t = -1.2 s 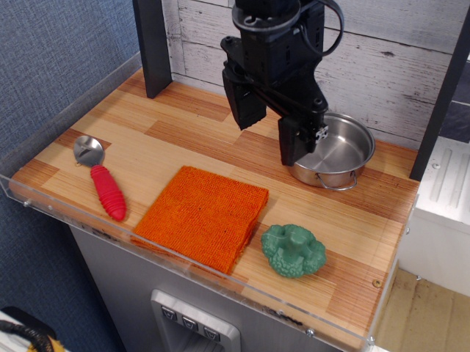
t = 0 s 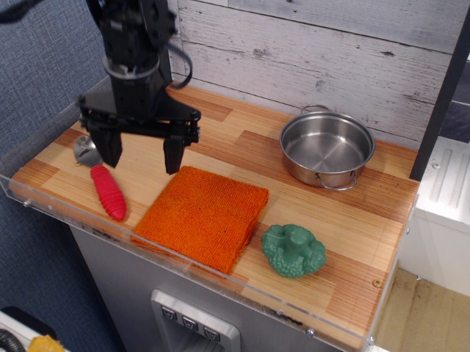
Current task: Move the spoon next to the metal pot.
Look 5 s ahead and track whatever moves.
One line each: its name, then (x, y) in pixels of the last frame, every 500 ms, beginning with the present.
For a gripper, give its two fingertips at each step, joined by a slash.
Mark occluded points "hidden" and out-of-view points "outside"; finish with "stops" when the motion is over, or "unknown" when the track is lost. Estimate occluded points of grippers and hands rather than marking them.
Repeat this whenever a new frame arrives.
red-handled spoon: (101, 178) (101, 178) (101, 178) (93, 180) (95, 164) (101, 143) (122, 126) (165, 118) (192, 114) (198, 118) (203, 121)
black robot gripper: (112, 166)/(173, 173) (73, 176)/(132, 172) (66, 187)/(122, 177) (74, 196)/(113, 186) (82, 179)/(115, 171) (90, 157)/(120, 149) (114, 140)/(140, 132) (161, 132)/(181, 119) (190, 130)/(208, 113) (191, 135)/(211, 114) (192, 140)/(214, 115)

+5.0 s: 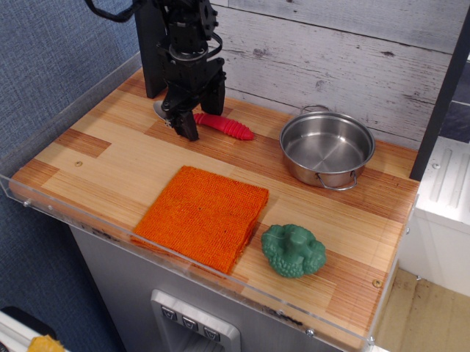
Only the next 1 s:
black robot gripper: (192, 140)/(214, 115) (183, 110)/(215, 85) (173, 96)/(222, 81)

